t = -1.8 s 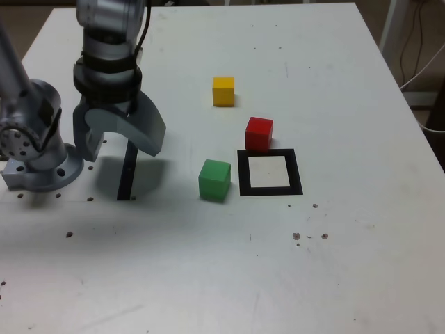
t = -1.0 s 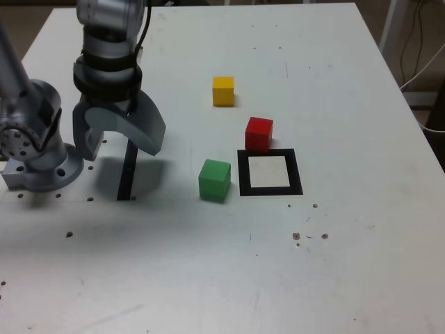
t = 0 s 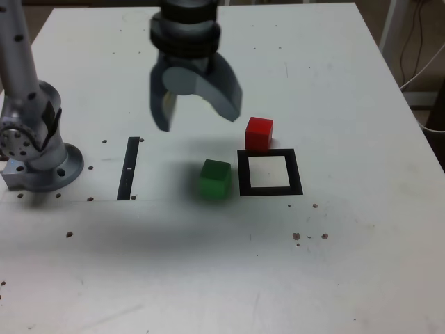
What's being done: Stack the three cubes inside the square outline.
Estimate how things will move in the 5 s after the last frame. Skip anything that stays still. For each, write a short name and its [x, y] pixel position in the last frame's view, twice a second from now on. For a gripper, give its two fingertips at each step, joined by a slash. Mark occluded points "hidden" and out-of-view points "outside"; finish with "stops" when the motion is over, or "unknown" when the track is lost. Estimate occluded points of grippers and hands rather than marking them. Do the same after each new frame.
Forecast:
red cube: [259, 134] [259, 134] [259, 134] [259, 134] [259, 134] [258, 134] [256, 134] [254, 134] [251, 126] [262, 143] [263, 152]
gripper: [235, 134]/[172, 121] [270, 132]/[212, 117] [288, 133]/[232, 117] [287, 134]/[233, 113] [289, 138]/[236, 117] [287, 148]/[241, 129] [263, 144]/[243, 135] [263, 144]/[243, 135] [262, 136]/[241, 128] [271, 152]/[248, 147] [273, 162]/[249, 156]

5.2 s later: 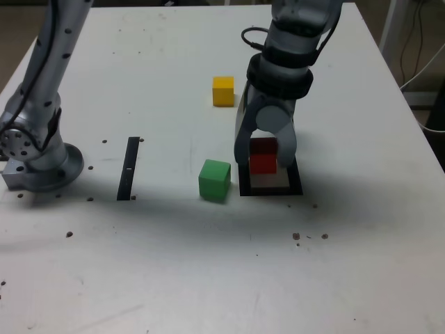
gripper: [273, 166]/[250, 160] [293, 176]/[249, 165] [303, 176]/[247, 163] [293, 135]/[234, 125] [275, 118]/[218, 109] [251, 94]/[198, 86] [255, 82]/[205, 69] [252, 86]/[203, 71] [249, 104]/[205, 89] [226, 103]/[206, 96] [222, 102]/[206, 96]

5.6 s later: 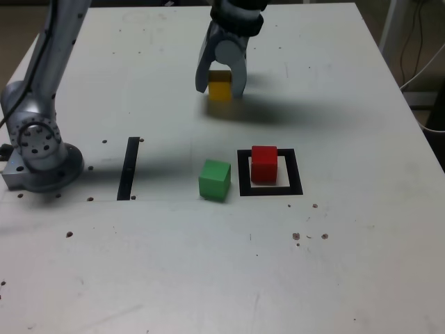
yellow cube: [220, 85] [226, 82] [239, 99] [251, 122] [259, 136] [264, 141] [268, 144] stops
gripper: [225, 96]/[208, 90] [232, 92]/[213, 85] [249, 113]/[228, 105] [260, 141]/[238, 132] [267, 152]/[245, 143] [280, 161]/[247, 147] [301, 166]/[247, 143] [303, 150]/[244, 128] [290, 137]/[230, 115] [243, 141]/[182, 119] [236, 162]/[175, 139]

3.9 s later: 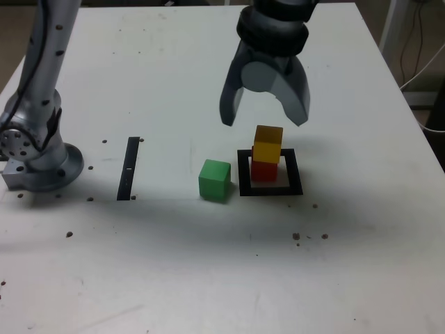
green cube: [215, 180] [215, 180] [215, 180] [215, 180] [215, 180] [215, 180] [215, 180] [211, 180] [206, 168] [205, 138] [222, 105]
gripper: [294, 138]/[234, 116] [248, 139]/[188, 117] [237, 155]/[177, 132] [236, 187]/[176, 160] [236, 202]/[180, 175] [234, 212]/[181, 186] [216, 209]/[185, 194] [208, 202]/[189, 193] [208, 201]/[189, 191] [206, 166]/[186, 156] [229, 129]/[207, 121]

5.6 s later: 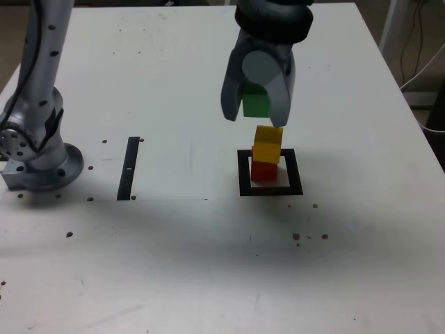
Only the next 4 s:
green cube: [257, 97] [264, 110] [265, 119] [267, 122] [269, 123] stops
gripper: [266, 124]/[244, 117] [271, 137]/[249, 129] [270, 145]/[249, 136] [302, 157]/[248, 135] [304, 158]/[245, 134] [309, 136]/[246, 114] [312, 116]/[246, 97] [284, 112]/[218, 92] [208, 113]/[144, 91]

